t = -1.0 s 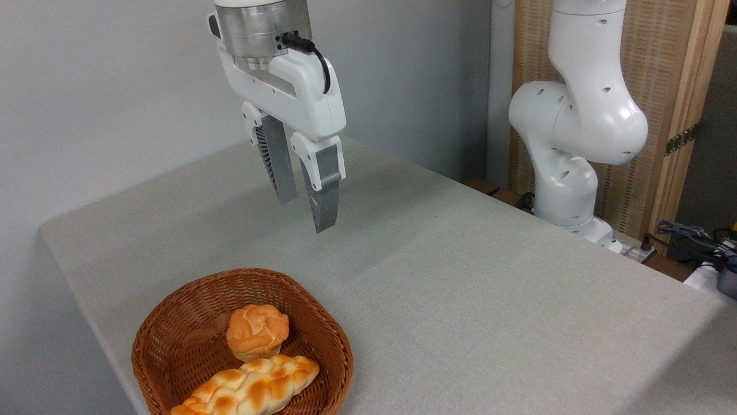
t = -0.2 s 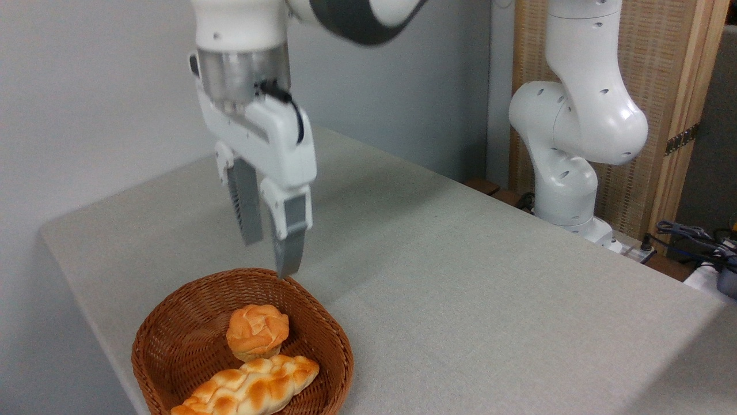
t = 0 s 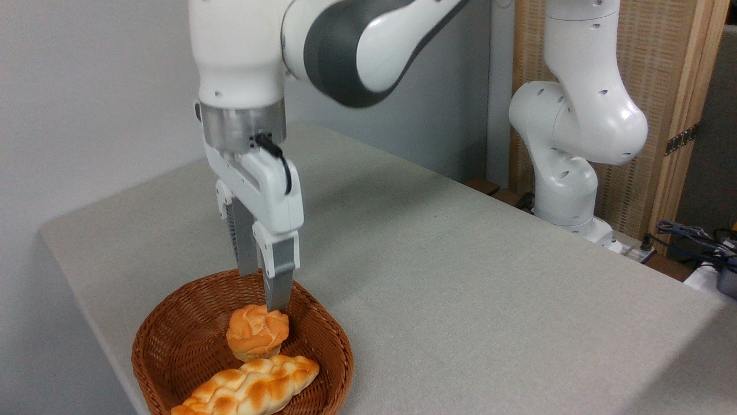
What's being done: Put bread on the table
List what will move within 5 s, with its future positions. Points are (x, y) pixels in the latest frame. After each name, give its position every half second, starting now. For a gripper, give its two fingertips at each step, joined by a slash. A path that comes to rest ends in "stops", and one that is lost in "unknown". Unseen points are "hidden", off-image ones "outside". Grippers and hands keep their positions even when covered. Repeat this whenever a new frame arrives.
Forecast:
round orange bread roll: (258, 332) (258, 332) (258, 332) (268, 297) (284, 266) (325, 255) (351, 252) (373, 265) stops
robot gripper: (248, 273)/(276, 309) (245, 302)/(268, 339) (249, 319)/(265, 349) (257, 283)/(273, 307) (272, 252)/(288, 271) (315, 244)/(328, 260) (335, 233)/(356, 258) (325, 227)/(349, 257) (287, 183)/(321, 212) (285, 189)/(322, 217) (284, 195)/(322, 222)

